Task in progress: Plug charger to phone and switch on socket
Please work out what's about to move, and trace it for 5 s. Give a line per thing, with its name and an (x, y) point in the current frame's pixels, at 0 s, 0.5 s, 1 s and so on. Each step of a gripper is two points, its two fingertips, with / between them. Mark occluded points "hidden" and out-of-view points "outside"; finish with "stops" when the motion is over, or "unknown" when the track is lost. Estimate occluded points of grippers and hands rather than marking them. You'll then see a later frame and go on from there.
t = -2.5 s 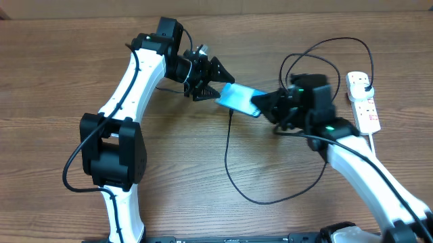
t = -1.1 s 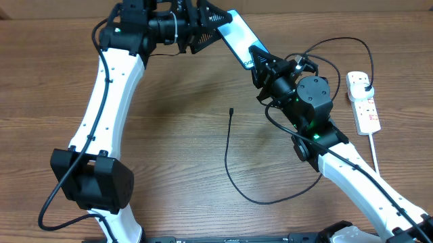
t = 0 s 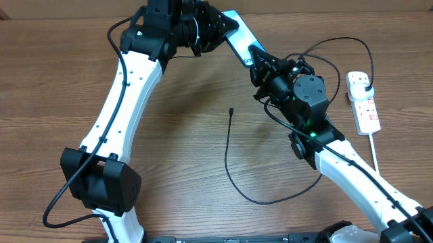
Galaxy smartphone with blue screen: (241, 38) (239, 37) (238, 38) (213, 54) (187, 69) (181, 74) (171, 70) stops
robot's left gripper: (232, 30)/(236, 24) (234, 27)/(234, 27) (233, 28)/(234, 28) (204, 39)/(204, 39) (186, 59)/(186, 59) (177, 61)/(177, 61) (169, 58)/(169, 58) stops
robot's right gripper: (250, 51)/(250, 51) (250, 51)/(250, 51) (248, 51)/(245, 57) (246, 64)/(246, 86) (242, 99)/(257, 112) (243, 115)/(257, 121) (247, 98)/(260, 103) (235, 109)/(247, 115) (227, 114)/(237, 118) stops

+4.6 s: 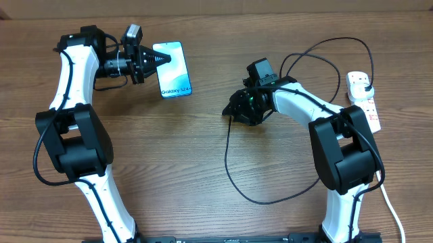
Galaxy smartphone with blue screen: (173, 70) (173, 70) (173, 70) (173, 70) (173, 71) (173, 72) (173, 74) (175, 78) (193, 82) (206, 86) (211, 87)
robot's left gripper: (170, 58)/(170, 58) (170, 58)/(170, 58) (170, 58)/(170, 58) (170, 58)/(170, 58) (170, 58)/(170, 58) (170, 60)/(170, 60) (171, 62)/(171, 62) (172, 66)/(172, 66) (196, 70)/(196, 70) (208, 74)/(208, 74) (212, 74)/(212, 74)
robot's right gripper: (225, 113)/(234, 118) (225, 113)/(235, 118) (226, 114)/(234, 118) (228, 114)/(233, 117) (226, 117)/(229, 119) (229, 117)/(229, 117) (234, 101)/(234, 101) (230, 136)/(230, 136) (211, 147)/(211, 147) (213, 140)/(213, 140) (213, 137)/(213, 137)

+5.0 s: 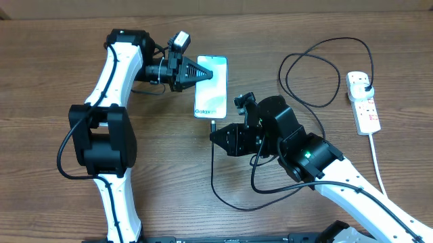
Galaxy smartphone with blue screen: (211, 87) (212, 80) (213, 79) (219, 82) (219, 81) (219, 80) (219, 81) stops
robot's left gripper: (212, 74)/(212, 74) (213, 68)/(213, 67) (213, 66)/(213, 66) (220, 69)/(220, 69) (220, 69)/(220, 69) (220, 68)/(220, 68) (220, 68)/(220, 68) (222, 69)/(222, 69) stops
robot's right gripper: (213, 137)/(213, 137) (212, 133)/(212, 133) (214, 130)/(214, 130) (214, 129)/(214, 129) stops

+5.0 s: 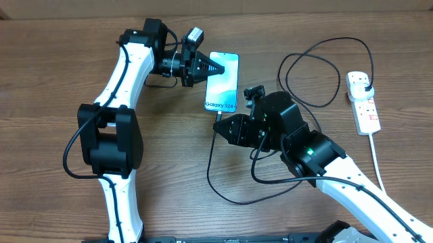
Galaxy smartphone with blue screen: (222, 82) (222, 82) (222, 82) (222, 81) (223, 81) (224, 82) (216, 91) (205, 101) (204, 104) (203, 104) (201, 107)
robot's left gripper: (224, 70)/(224, 69) (224, 70)/(224, 69) (224, 69)/(224, 69) (224, 70)/(224, 69) (225, 70)/(225, 70) (225, 70)/(225, 70) (215, 78)/(215, 78) (207, 93)/(207, 93) (204, 96)/(204, 96) (202, 96)/(204, 96) (196, 100)/(201, 98)
robot's right gripper: (217, 126)/(217, 126) (217, 125)/(217, 125) (219, 125)/(219, 125) (221, 124)/(221, 124) (221, 123)/(221, 123) (220, 122)/(223, 123) (223, 120)/(232, 123) (226, 129)/(240, 132) (228, 131)/(242, 135) stops

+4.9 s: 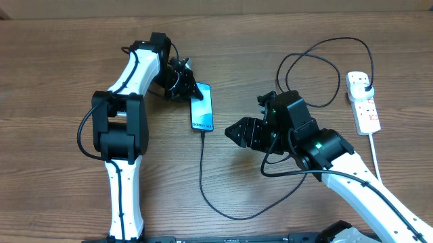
robot's left gripper: (197, 100)/(201, 98) (193, 102)/(201, 99) (186, 104)/(197, 100) (168, 93)/(181, 90) (135, 36)/(167, 33) (130, 36)/(170, 32) stops
robot's right gripper: (228, 132)/(243, 136) (228, 132)/(244, 136) (228, 133)/(244, 136) (234, 137)/(249, 139) (281, 126)/(284, 127) (362, 89)/(362, 89) (398, 92)/(398, 92) (395, 95)/(395, 95) (383, 96)/(383, 96) (375, 96)/(375, 96) (372, 98)/(372, 98)

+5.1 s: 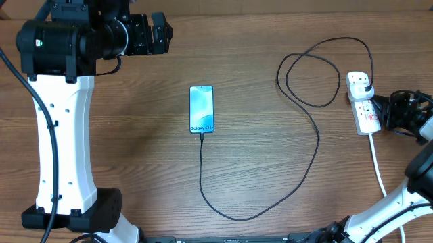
robot's right gripper: (373, 98)/(373, 98) (371, 99)/(371, 99) (371, 100)/(371, 100) (370, 100)/(370, 100) (363, 103)/(363, 103) (386, 109)/(386, 109) (406, 81)/(406, 81) (361, 83)/(361, 84) (306, 115)/(323, 118) (298, 126)/(329, 134) (300, 112)/(334, 115)

